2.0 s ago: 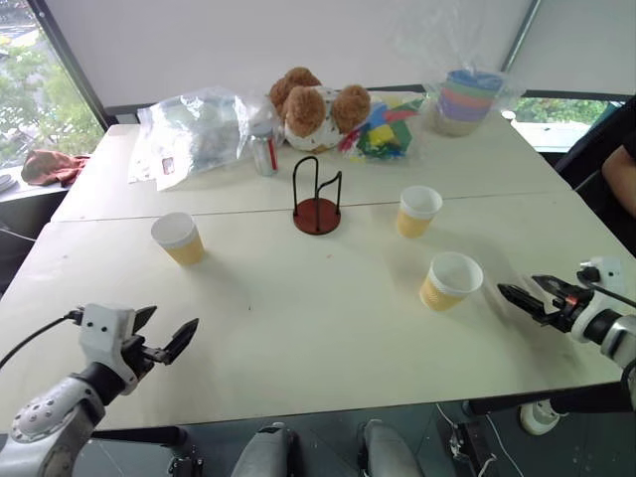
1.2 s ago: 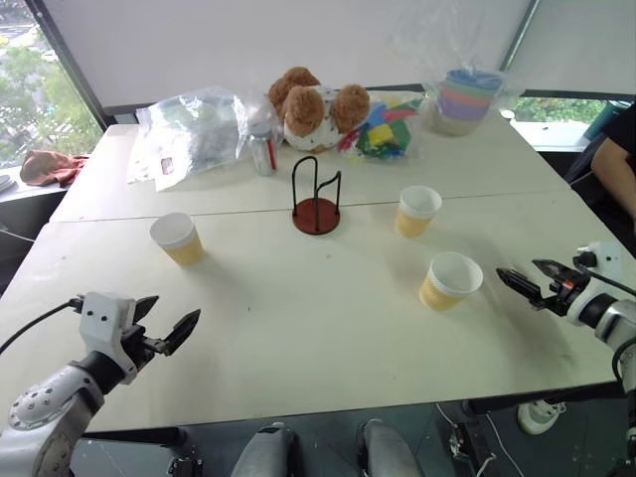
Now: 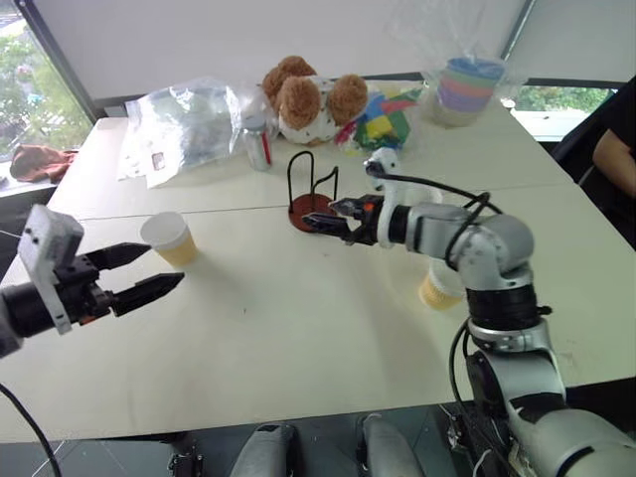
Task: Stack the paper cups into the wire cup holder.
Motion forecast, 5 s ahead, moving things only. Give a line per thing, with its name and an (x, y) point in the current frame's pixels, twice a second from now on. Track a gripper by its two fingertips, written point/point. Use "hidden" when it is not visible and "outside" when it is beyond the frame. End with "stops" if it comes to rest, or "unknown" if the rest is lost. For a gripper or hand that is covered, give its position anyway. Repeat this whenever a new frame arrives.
wire cup holder with wooden base: (310, 197) (309, 197) (303, 212) (296, 243) (300, 260) (304, 278) stops
yellow and white paper cup: (448, 281) (445, 280) (443, 279) (441, 278) (445, 279) (448, 280) (448, 280) (447, 280) (421, 219) (308, 207) (307, 239)
left gripper: (152, 246)/(185, 274) (153, 250)/(190, 274) (161, 250)/(197, 273) (172, 250)/(205, 276) (182, 248)/(213, 276) (193, 245)/(221, 276) (221, 266)/(240, 310) (221, 260)/(242, 303) (206, 260)/(229, 300) (209, 268)/(233, 306) (208, 262)/(234, 299)
right gripper: (328, 205)/(301, 219) (306, 194)/(289, 206) (288, 209)/(288, 220) (301, 235)/(302, 248) (341, 231)/(342, 261) (382, 226)/(383, 273) (448, 254)/(458, 304) (441, 281)/(443, 314) (425, 230)/(423, 236) (324, 210)/(318, 232) (326, 200)/(331, 227)

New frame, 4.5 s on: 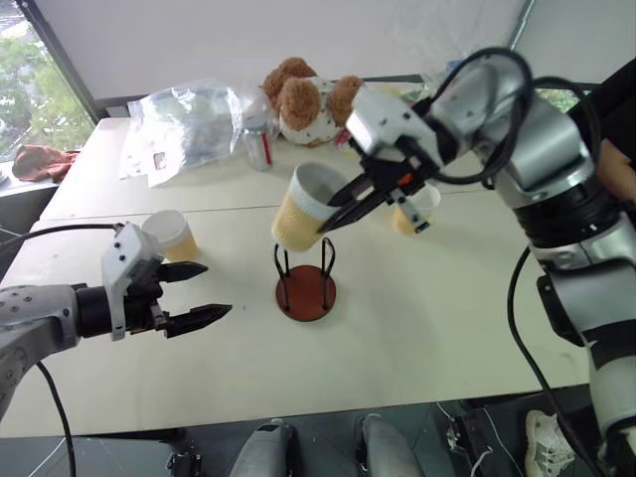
yellow and white paper cup: (308, 207) (307, 239) (305, 271) (296, 273) (296, 273) (294, 273) (301, 272) stops
yellow and white paper cup: (415, 208) (415, 208) (415, 208) (405, 207) (403, 203) (386, 191) (324, 210) (311, 234) (302, 267) stops
left gripper: (209, 268)/(233, 306) (208, 262)/(234, 299) (207, 255)/(235, 291) (208, 232)/(234, 270) (209, 238)/(234, 274) (203, 246)/(229, 281) (204, 249)/(230, 284) (207, 249)/(234, 285) (193, 241)/(220, 278) (117, 212)/(150, 251) (149, 217)/(167, 256)
right gripper: (324, 210)/(318, 232) (326, 200)/(331, 227) (328, 190)/(345, 223) (400, 191)/(402, 214) (400, 210)/(397, 216) (389, 197)/(387, 205) (331, 216)/(330, 231) (317, 229)/(322, 250) (308, 228)/(333, 257) (360, 190)/(361, 214) (376, 217)/(375, 245)

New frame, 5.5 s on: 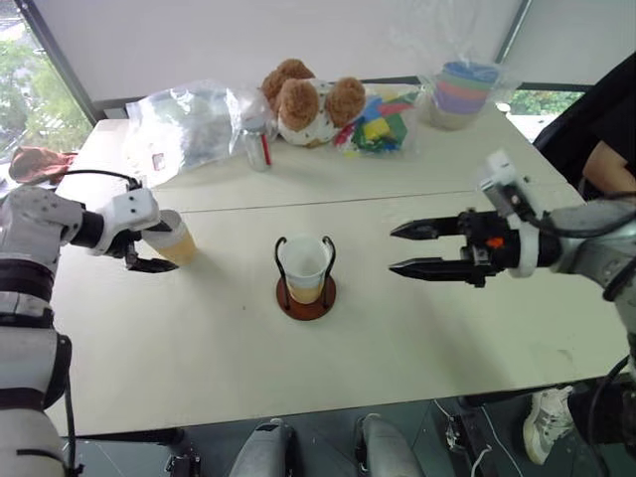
wire cup holder with wooden base: (304, 281) (308, 281) (308, 281) (308, 281) (309, 281) (310, 281) (311, 279) (317, 271) (321, 278) stops
yellow and white paper cup: (304, 274) (307, 274) (307, 274) (307, 274) (308, 274) (309, 273) (311, 271) (318, 265) (321, 271) stops
yellow and white paper cup: (304, 266) (307, 266) (307, 266) (307, 266) (308, 266) (309, 265) (311, 264) (318, 258) (321, 264) stops
yellow and white paper cup: (170, 237) (172, 234) (269, 187) (303, 217) (307, 240) (309, 240) (309, 236) (313, 225) (321, 246) (322, 258) (324, 258)
left gripper: (172, 230)/(179, 266) (179, 245)/(182, 250) (267, 206)/(271, 212) (298, 221)/(292, 241) (305, 215)/(281, 260) (309, 199)/(282, 251) (310, 195)/(294, 237) (302, 219)/(302, 231) (309, 216)/(304, 231) (295, 176)/(288, 219) (188, 212)/(220, 234)
right gripper: (390, 234)/(388, 267) (385, 216)/(386, 258) (396, 220)/(392, 254) (398, 223)/(391, 258) (401, 221)/(392, 255) (401, 219)/(392, 251) (398, 218)/(389, 250) (398, 218)/(388, 249) (398, 217)/(388, 248) (408, 221)/(396, 247) (428, 218)/(411, 232)

